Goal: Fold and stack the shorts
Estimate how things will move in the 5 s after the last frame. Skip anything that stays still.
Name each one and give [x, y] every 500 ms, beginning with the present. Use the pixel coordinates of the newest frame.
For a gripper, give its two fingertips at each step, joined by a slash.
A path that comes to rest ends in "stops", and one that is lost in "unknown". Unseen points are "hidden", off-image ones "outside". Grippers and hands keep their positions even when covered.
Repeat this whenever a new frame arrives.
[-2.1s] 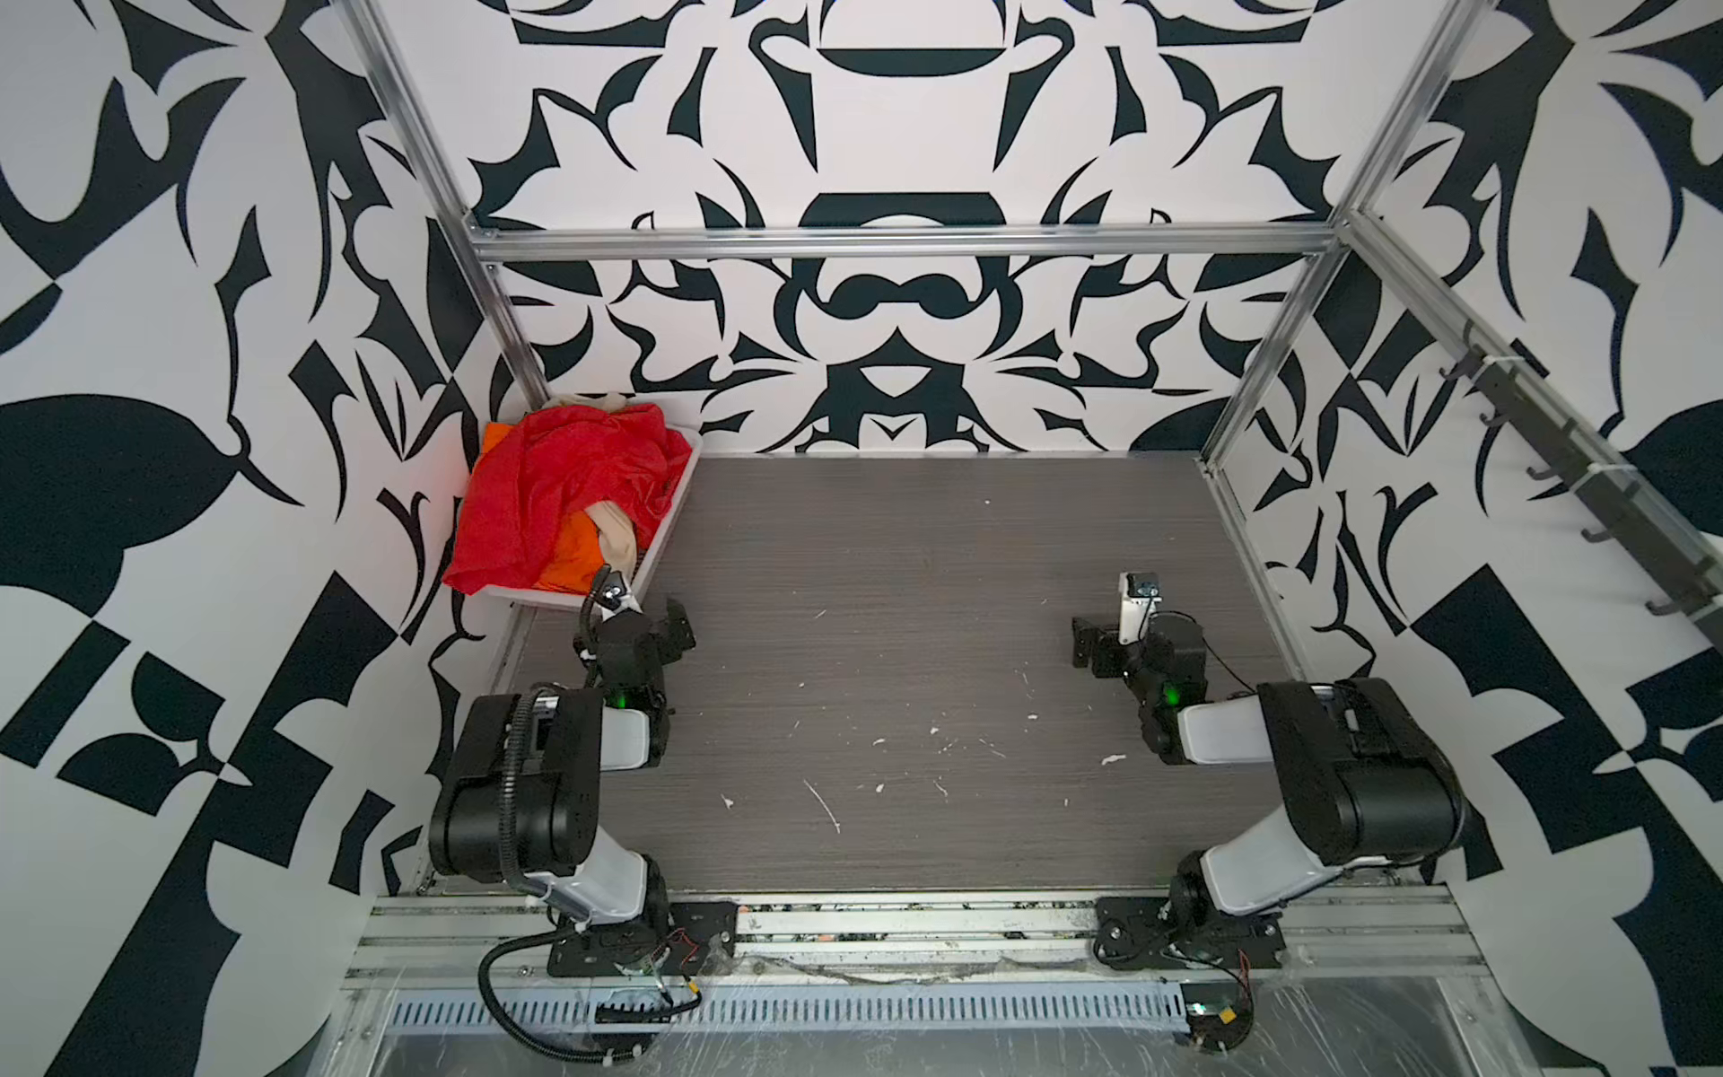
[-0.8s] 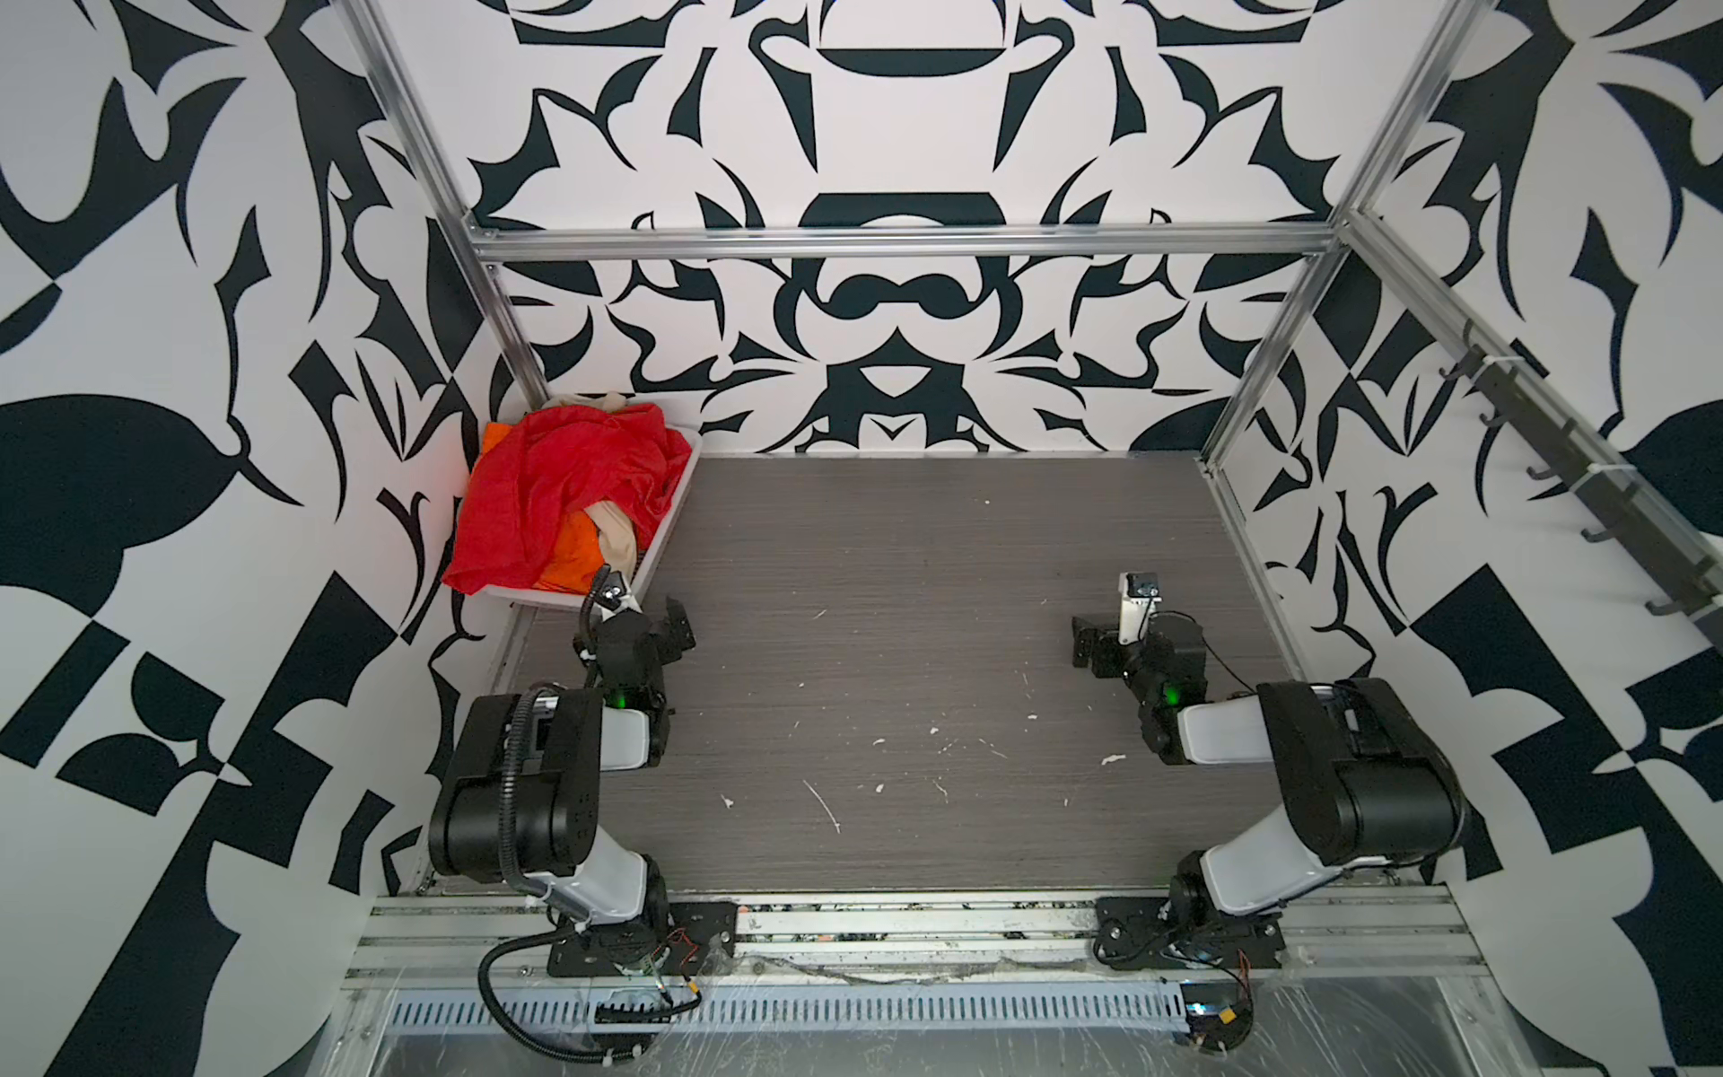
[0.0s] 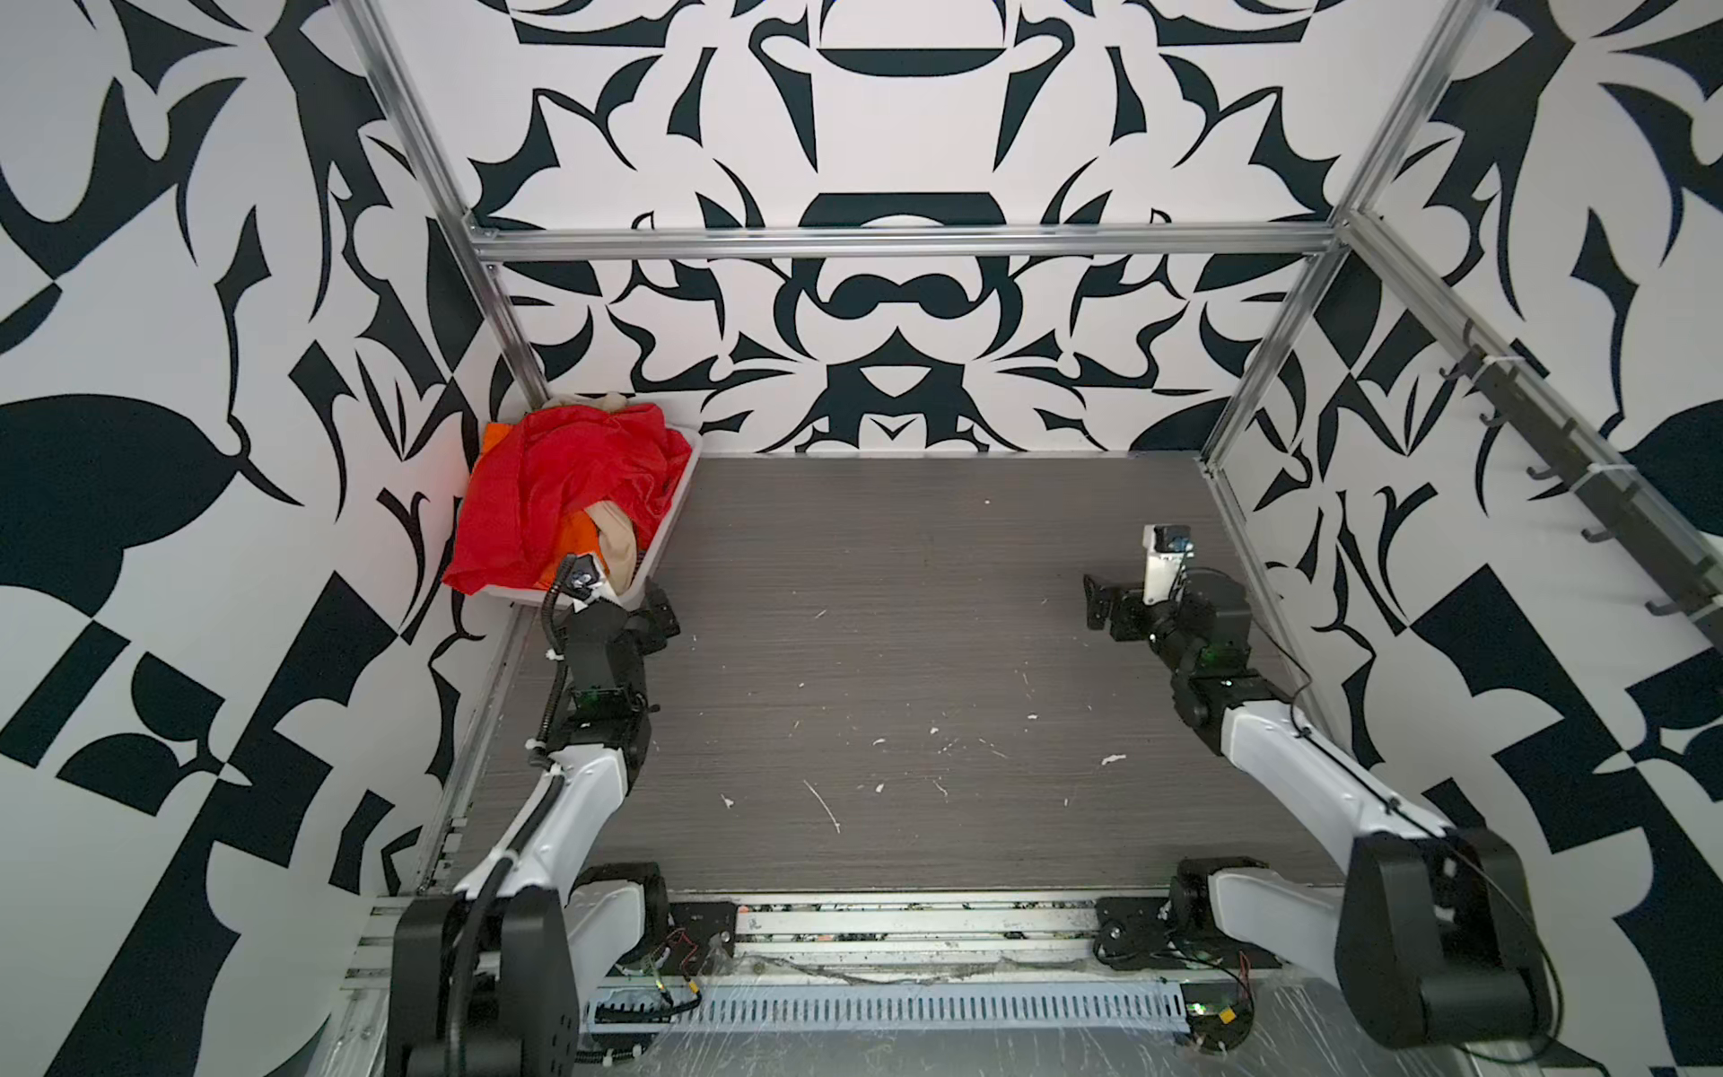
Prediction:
red shorts: [563, 487] [562, 488] [560, 490] [570, 493] [589, 497] [607, 501] [621, 496] [614, 455] [731, 447] [863, 506] [948, 625]
white laundry basket: [584, 506] [584, 507] [584, 514] [594, 519] [608, 525] stops
orange shorts: [547, 525] [547, 526] [547, 530] [558, 535] [574, 542] [586, 549] [587, 549] [572, 554] [562, 546] [552, 538] [547, 536]
beige shorts: [603, 517] [603, 518] [603, 525] [615, 529] [633, 536] [648, 541] [649, 541] [621, 541] [622, 534] [615, 513] [595, 485]
robot's left gripper: [578, 605]/[647, 581] [599, 606]/[661, 578] [628, 551]/[685, 530] [649, 575]/[695, 559] [684, 568]/[733, 553] [550, 465]/[623, 444] [600, 497]/[609, 495] [551, 387]/[554, 387] [618, 291]/[620, 290] [832, 442]/[854, 442] [773, 510]/[812, 497]
robot's right gripper: [1087, 576]/[1153, 573] [1038, 595]/[1090, 601] [997, 616]/[1045, 624] [989, 620]/[1036, 627] [985, 619]/[1031, 625] [971, 604]/[1017, 609] [965, 608]/[1011, 613] [962, 592]/[1007, 596] [956, 565]/[1001, 571] [1010, 555]/[1067, 555] [958, 634]/[1014, 623]

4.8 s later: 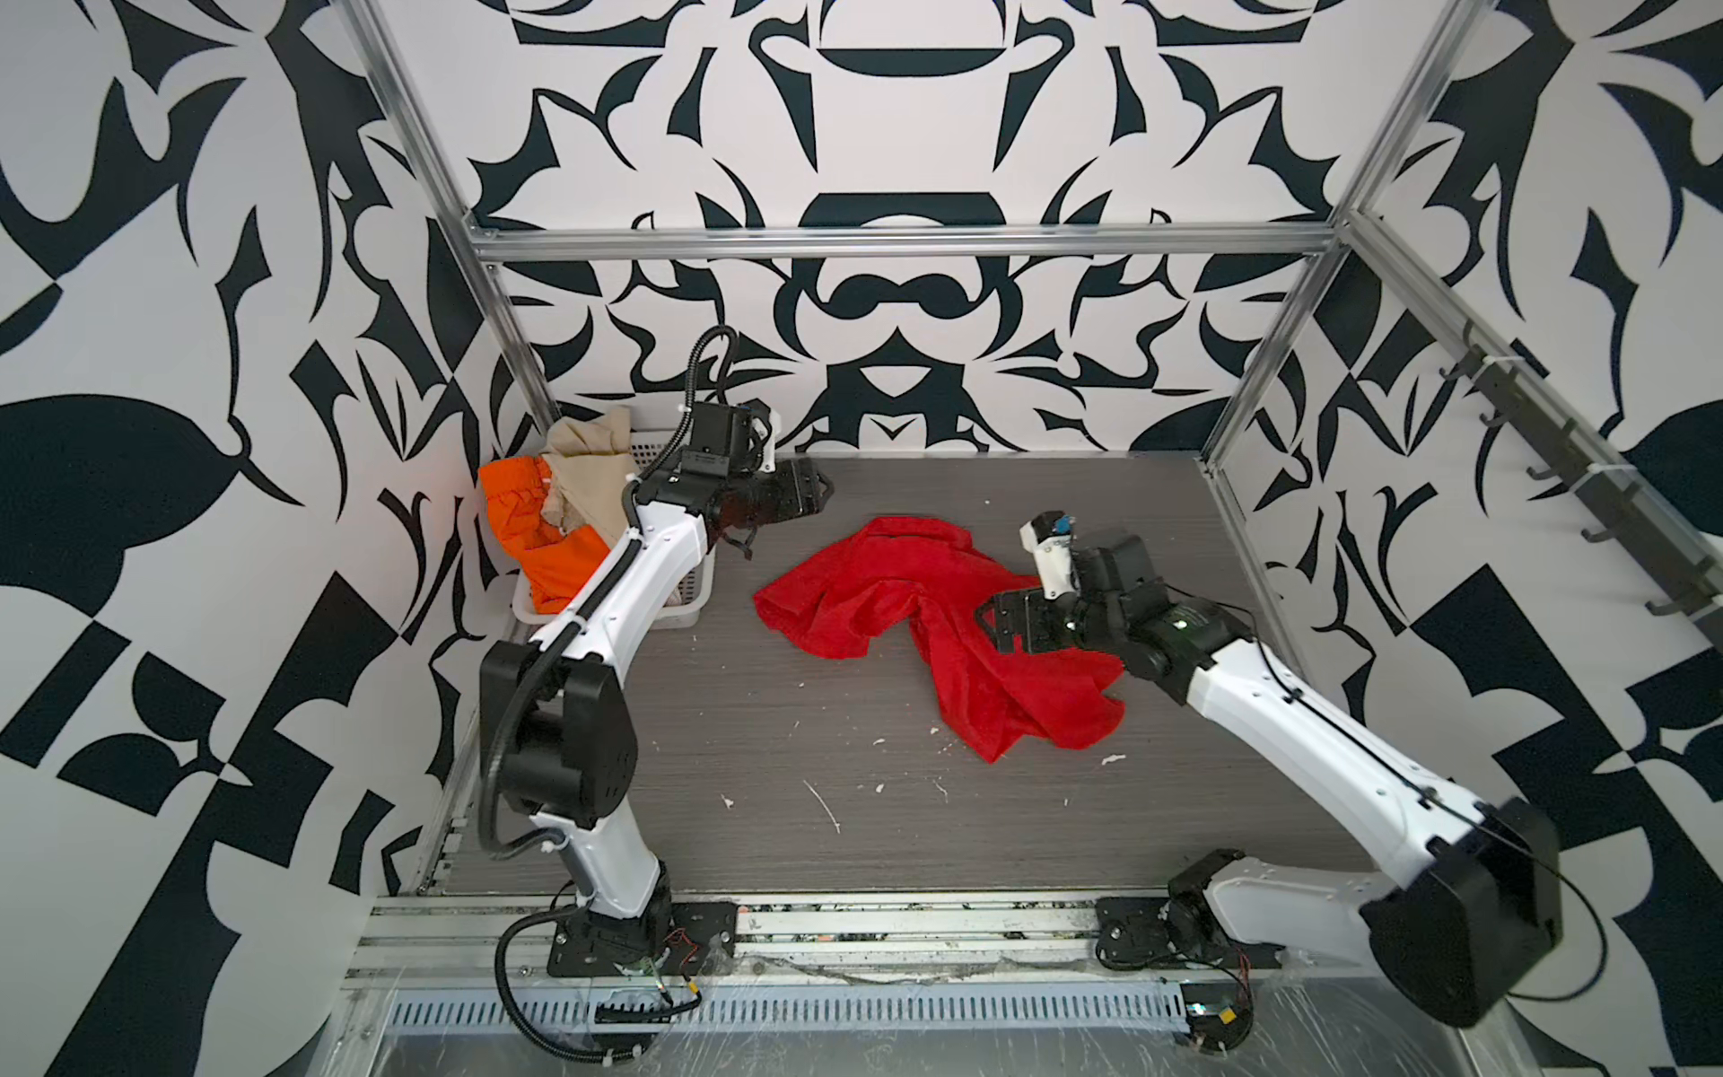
red shorts: [948, 625] [948, 625] [951, 626] [955, 627] [905, 597] [864, 588] [886, 628] [894, 634] [903, 625] [914, 615] [926, 605]
white laundry basket: [616, 530] [614, 530] [599, 534] [584, 538] stops
robot's left gripper: [788, 498]/[831, 487] [740, 548]/[780, 533] [723, 562]/[765, 548] [824, 623]/[854, 622] [807, 530]/[810, 531] [764, 430]/[765, 431] [785, 472]/[830, 485] [737, 605]/[790, 601] [733, 698]/[779, 675] [736, 681]/[783, 664] [804, 659]/[849, 674]
robot's right gripper: [974, 611]/[1032, 601] [951, 652]/[1006, 637] [914, 670]/[967, 641] [935, 657]/[941, 654] [951, 573]/[952, 572] [957, 527]/[957, 527] [1007, 537]/[1050, 545] [877, 702]/[918, 667] [824, 738]/[863, 702] [888, 659]/[889, 658] [963, 586]/[964, 586]

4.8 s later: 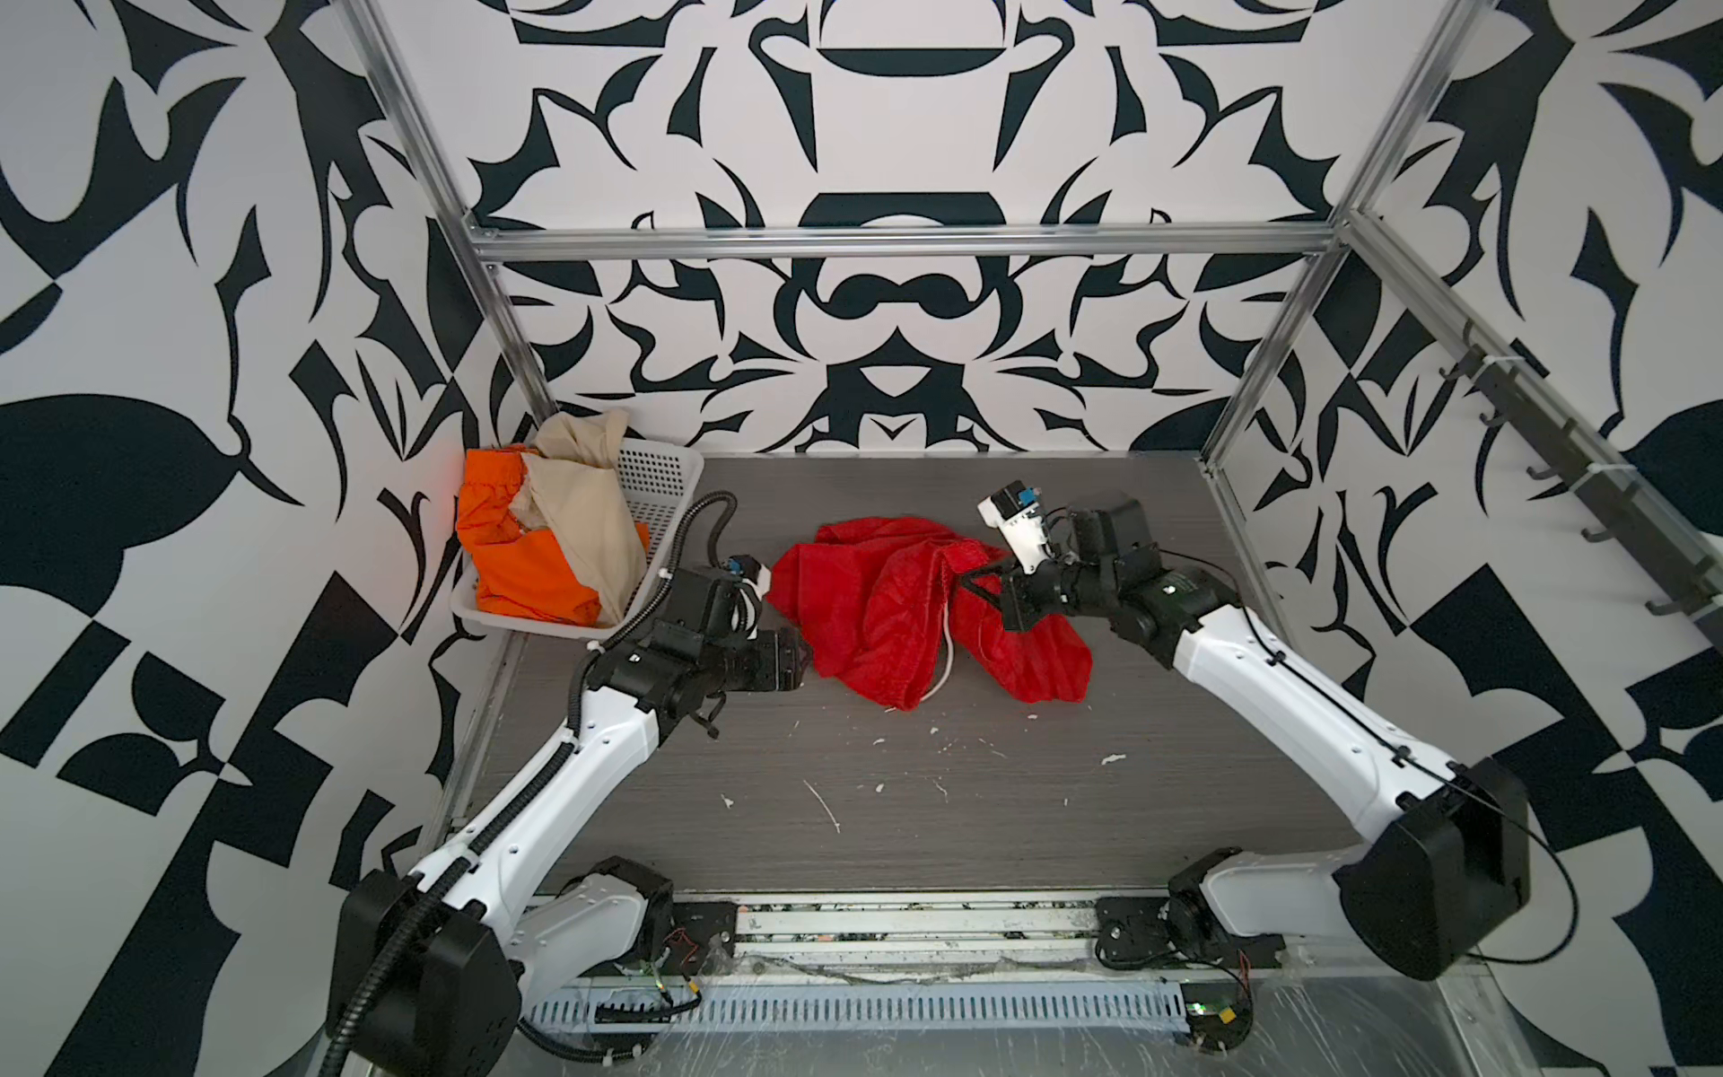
red shorts: [921, 609] [934, 600] [945, 595] [927, 600] [864, 600] [823, 622] [878, 669] [907, 684] [901, 682] [893, 668] [886, 652]
robot's left gripper: [764, 654]/[812, 654] [867, 665]/[908, 698] [890, 654]/[937, 683] [861, 606]/[865, 608] [662, 464]/[669, 465] [749, 307]/[754, 310] [861, 438]/[900, 467] [790, 529]/[836, 536] [777, 563]/[815, 558] [803, 502]/[838, 496] [755, 591]/[791, 580]
robot's right gripper: [962, 582]/[962, 582] [956, 564]/[957, 564] [955, 534]/[955, 534] [973, 515]/[973, 514] [935, 544]/[935, 544] [962, 517]/[962, 517] [1031, 620]/[1066, 642] [1007, 619]/[1041, 627] [1020, 698]/[1056, 709] [986, 687]/[1023, 696] [936, 668]/[971, 670]

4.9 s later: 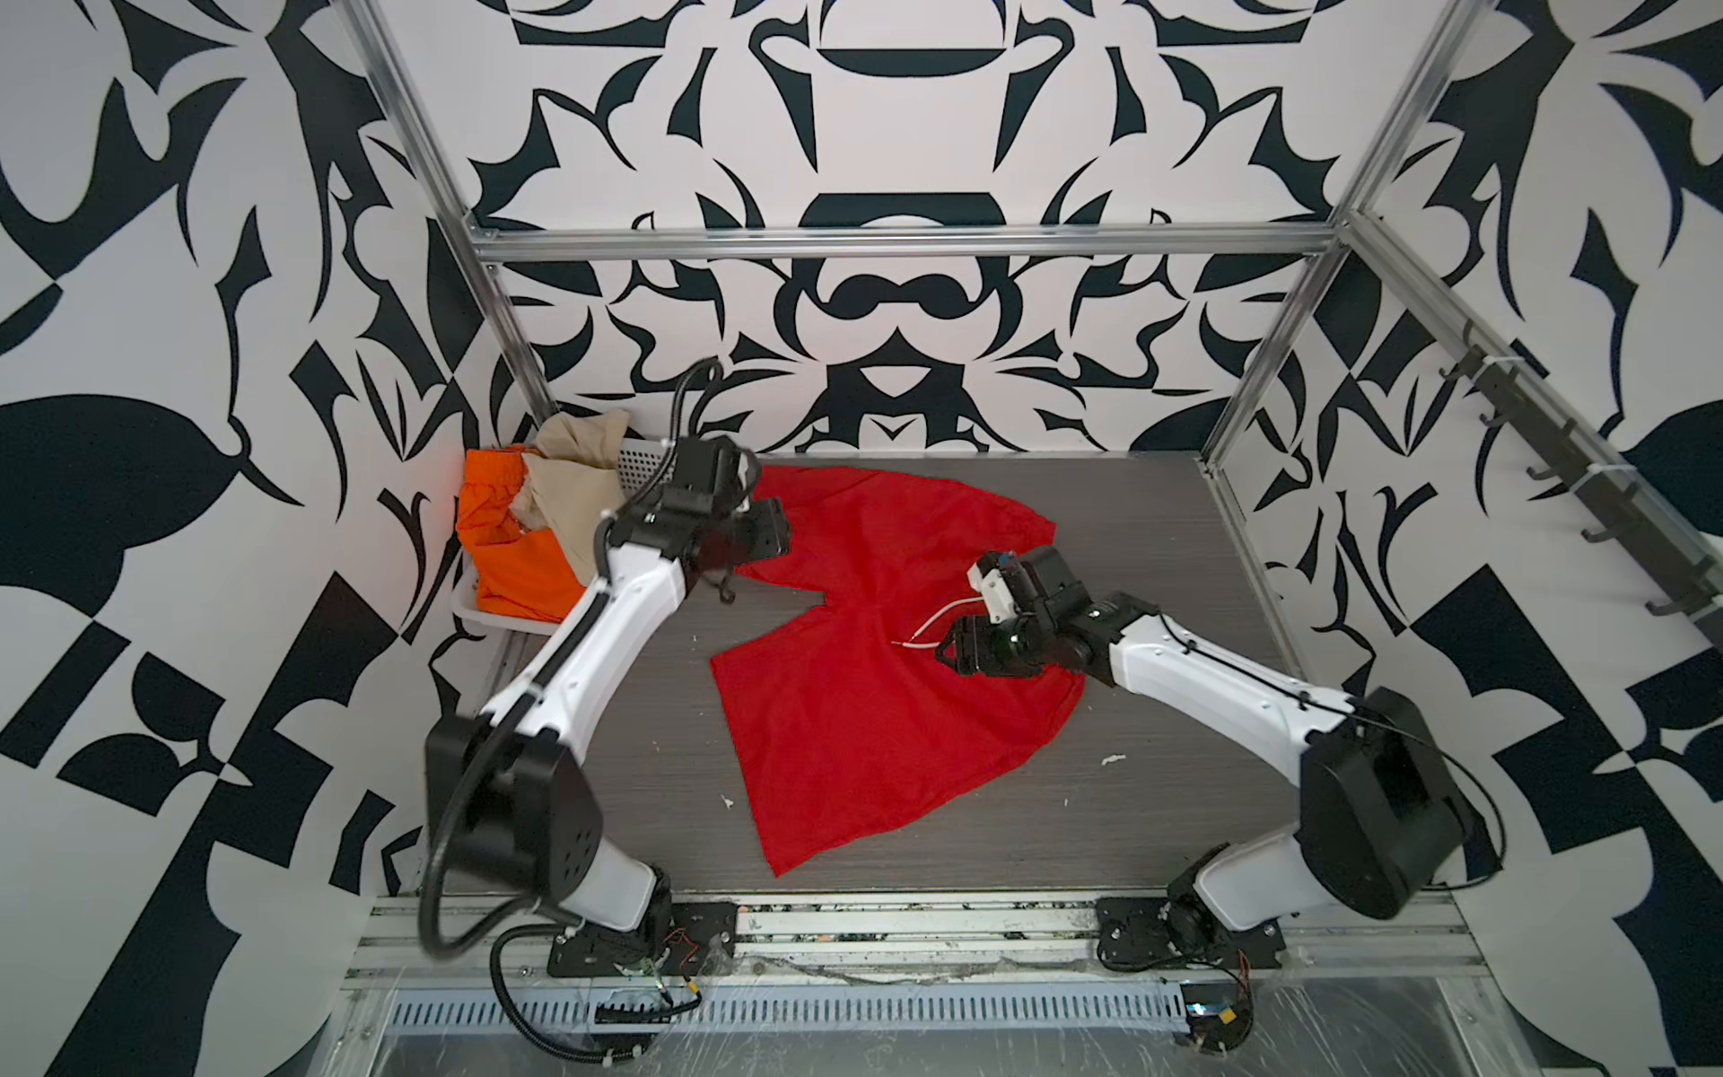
red shorts: [886, 654] [884, 642] [883, 630] [883, 630] [892, 630] [905, 633] [913, 635] [912, 636] [911, 639] [916, 632] [917, 598]
robot's left gripper: [755, 539]/[793, 530] [753, 685]/[784, 671] [750, 609]/[779, 596] [774, 649]/[808, 636] [746, 716]/[775, 702] [742, 697]/[779, 678] [707, 739]/[733, 700] [718, 780]/[737, 737] [724, 763]/[724, 762] [678, 733]/[679, 732] [674, 546]/[675, 545]
robot's right gripper: [935, 652]/[970, 654] [966, 710]/[1002, 714] [966, 731]/[1003, 738] [1035, 669]/[1076, 688] [1071, 694]/[1075, 697] [1080, 738]/[1081, 739] [1077, 735]/[1078, 735] [1076, 734]/[1076, 735] [1078, 732]/[1078, 732] [1081, 737]/[1082, 737] [1082, 663]/[1082, 663]

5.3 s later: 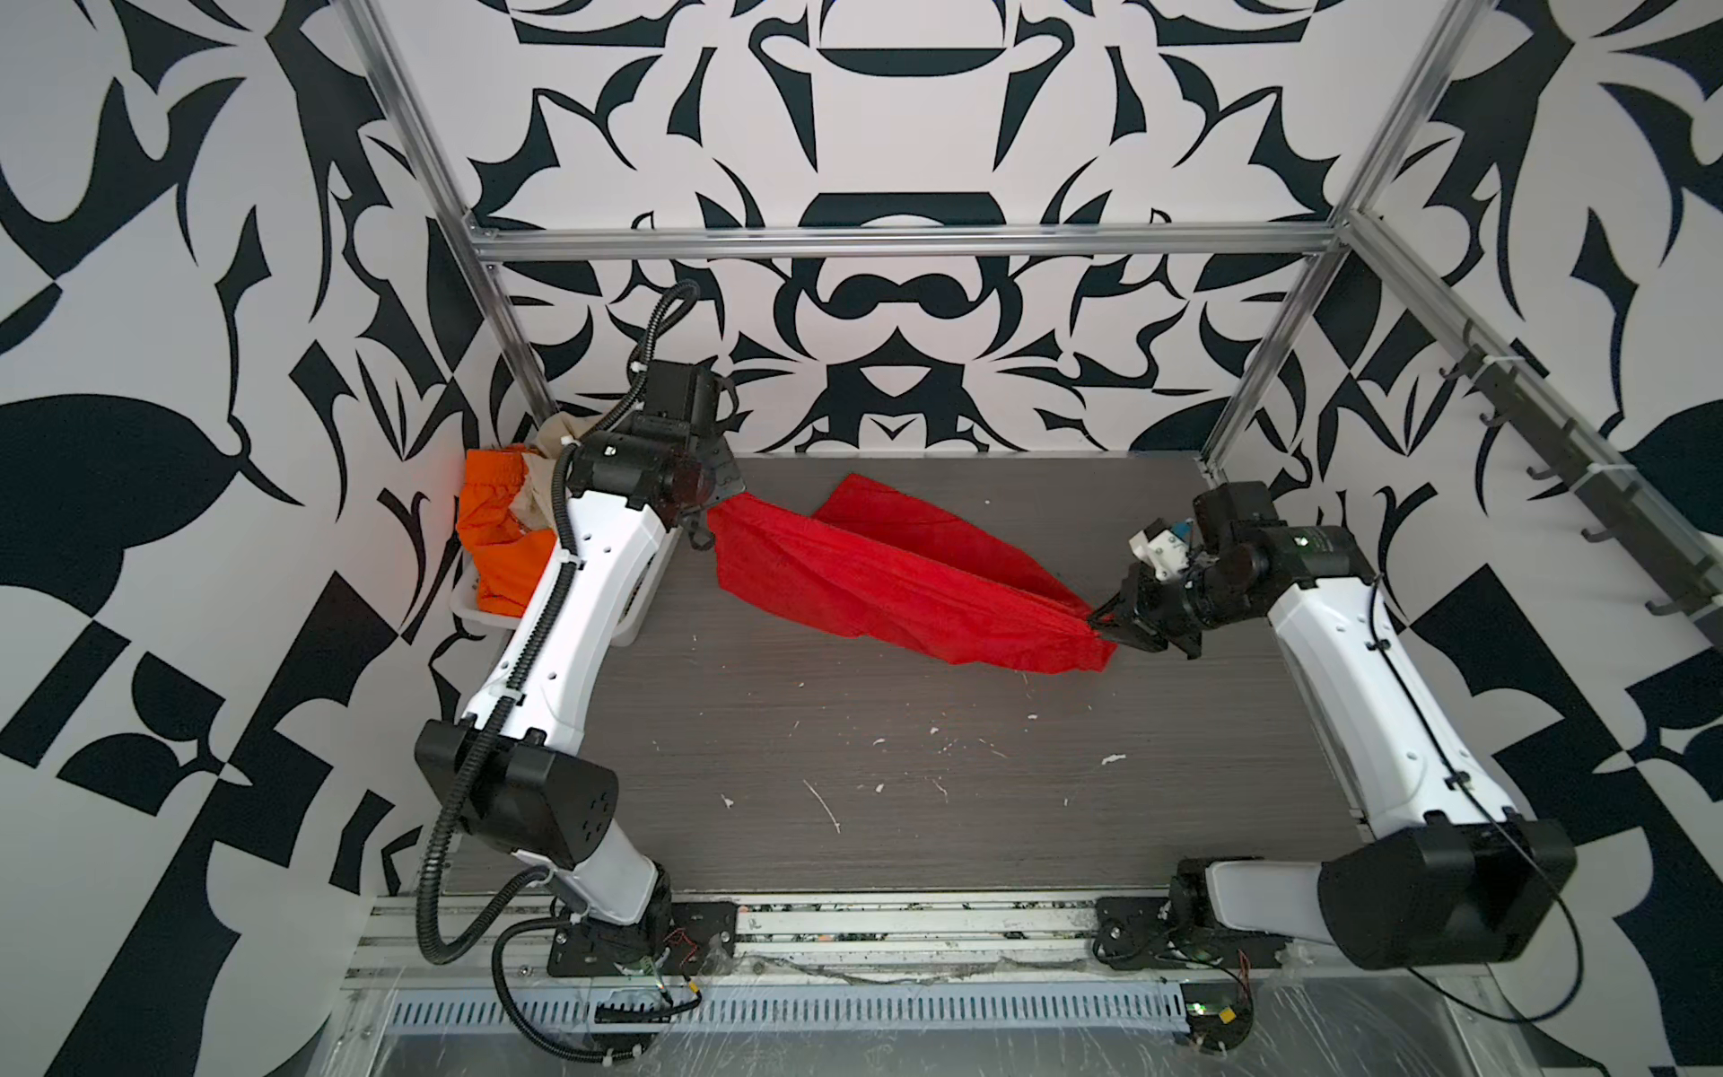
red shorts: [905, 579] [906, 560] [921, 565] [929, 571] [948, 584] [942, 593] [935, 601] [921, 612] [927, 616] [926, 627] [921, 635]
robot's left gripper: [698, 480]/[699, 479] [714, 434]/[716, 433] [749, 418]/[751, 417] [788, 417]/[790, 417] [806, 454]/[840, 449] [822, 515]/[842, 510] [793, 614]/[809, 609] [808, 599]/[830, 590] [787, 637]/[804, 629] [759, 646]/[787, 632] [845, 613]/[869, 608]
robot's right gripper: [1091, 625]/[1091, 625] [1101, 599]/[1101, 600] [1103, 598]/[1103, 598] [1099, 607]/[1100, 607] [1123, 598]/[1149, 621] [1039, 608]/[1067, 622] [1064, 665]/[1092, 684] [1009, 615]/[1037, 626] [1026, 659]/[1052, 675] [1073, 641]/[1098, 658] [1022, 612]/[1047, 626]

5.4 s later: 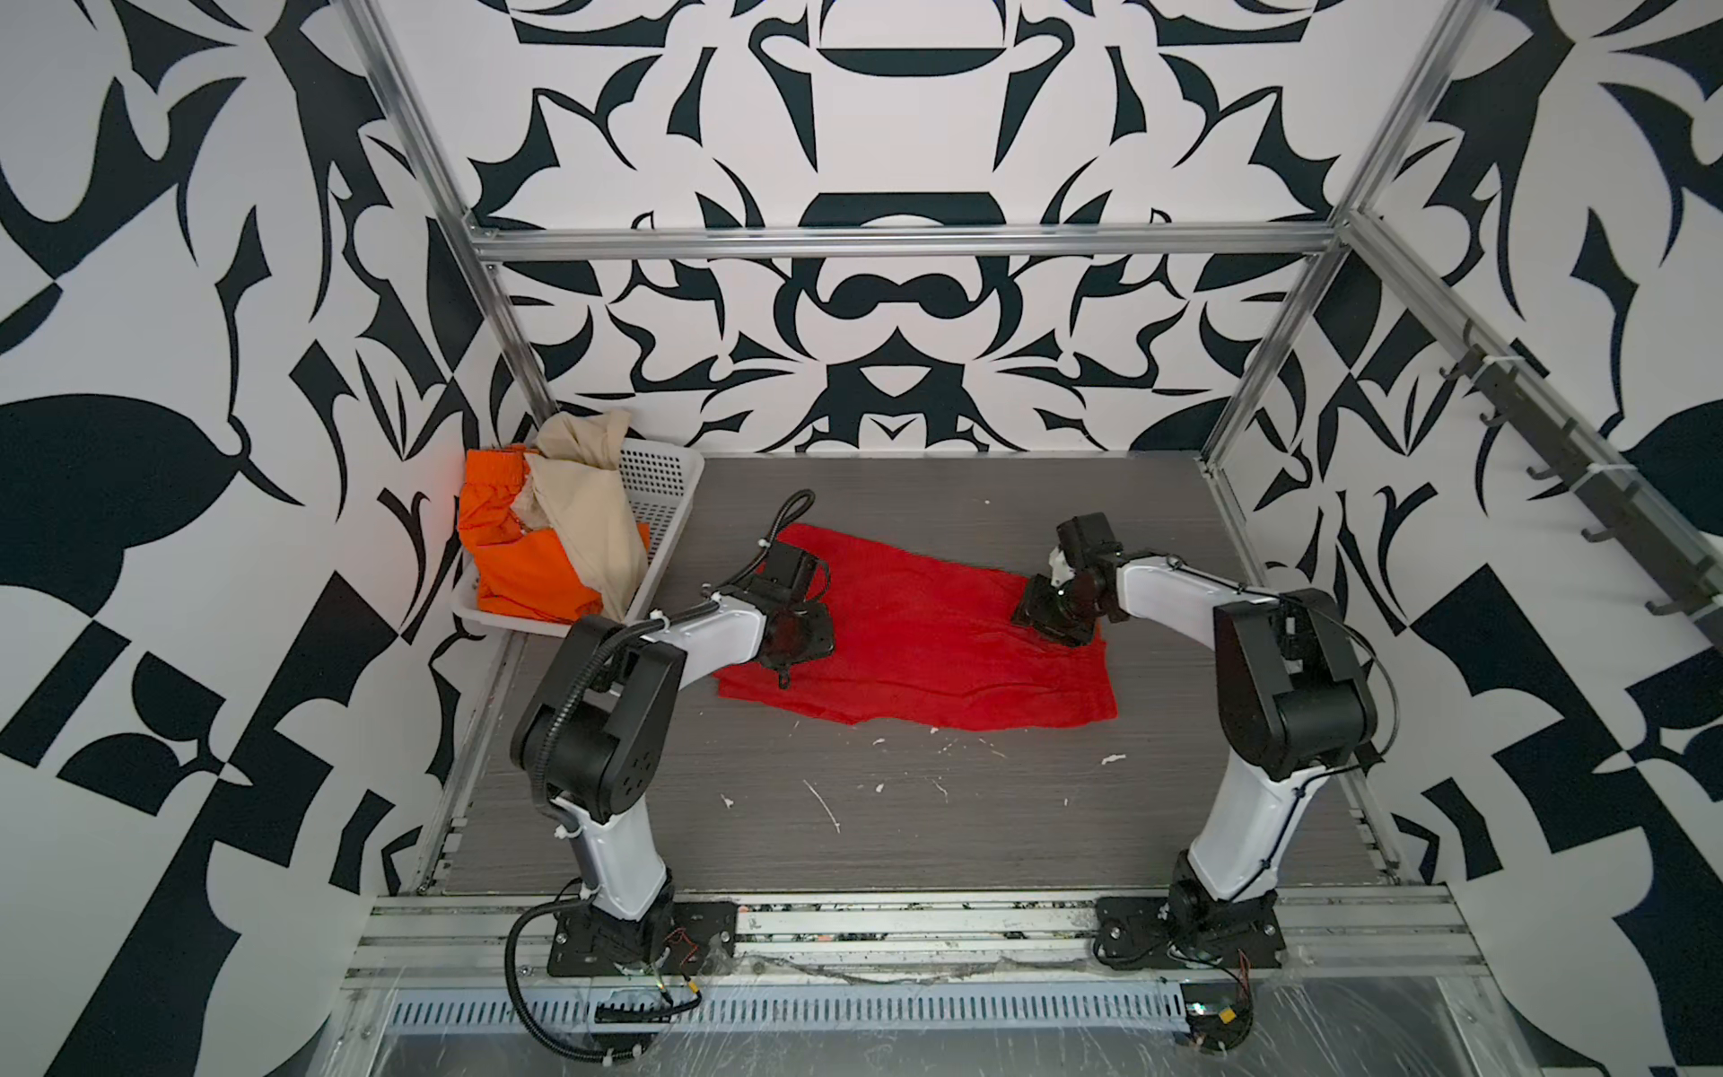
red shorts: [915, 635] [880, 653] [870, 652] [866, 652] [865, 650] [867, 644] [868, 644] [874, 646] [880, 650] [907, 655] [948, 660]
robot's left gripper: [805, 648]/[827, 641] [802, 626]/[840, 625] [1022, 642]/[1057, 695] [1035, 678]/[1054, 725] [1037, 694]/[1040, 702] [1047, 697]/[1049, 703] [1044, 685]/[1046, 691] [1052, 694]/[1054, 700] [1035, 707]/[1049, 753] [935, 644]/[973, 680] [794, 625]/[838, 620]
robot's right gripper: [1009, 618]/[1036, 631] [1004, 578]/[1030, 593] [1113, 639]/[1131, 665] [1105, 650]/[1124, 679] [1084, 659]/[1101, 704] [1064, 657]/[1077, 705] [1067, 652]/[1082, 710] [1050, 650]/[1062, 709] [1051, 655]/[1060, 696] [1069, 664]/[1072, 670] [1139, 588]/[1142, 589]

